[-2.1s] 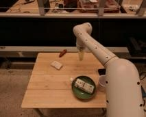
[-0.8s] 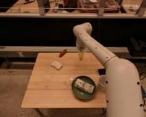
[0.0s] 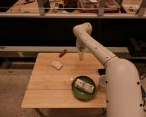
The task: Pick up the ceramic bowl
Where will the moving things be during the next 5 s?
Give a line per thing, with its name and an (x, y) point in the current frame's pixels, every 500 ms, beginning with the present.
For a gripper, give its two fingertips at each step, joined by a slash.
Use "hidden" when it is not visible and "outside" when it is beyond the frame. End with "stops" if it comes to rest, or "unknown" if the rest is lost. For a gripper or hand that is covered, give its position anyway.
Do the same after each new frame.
robot's right gripper: (80, 49)/(81, 60) (86, 49)/(83, 61) (89, 52)/(82, 63) (90, 53)/(82, 63) (95, 59)/(83, 66) (95, 62)/(82, 68) (93, 65)/(81, 69) (95, 70)/(86, 72) (94, 73)/(88, 74) (95, 74)/(89, 76) (93, 75)/(87, 78)

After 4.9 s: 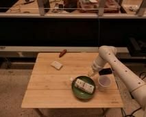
robot's right gripper: (93, 75)/(88, 77) (93, 76)/(88, 79) (93, 75)/(88, 78) (93, 75)/(88, 78) (94, 74)/(86, 80) (94, 75)/(86, 82) (92, 78)/(89, 80) (93, 79)/(90, 81) (94, 79)/(87, 84) (93, 79)/(87, 84) (91, 81)/(88, 84)

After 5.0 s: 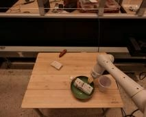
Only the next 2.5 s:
green ceramic bowl: (83, 88) (81, 89) (81, 85) (80, 83) (81, 81) (79, 80)
white plastic bottle: (82, 86) (80, 87) (79, 84) (80, 81) (80, 80) (78, 80)
robot's right gripper: (91, 81)/(88, 84) (90, 82)/(87, 83) (90, 80)/(87, 80) (90, 79)/(87, 79) (91, 77)/(88, 77) (89, 75)/(87, 75)

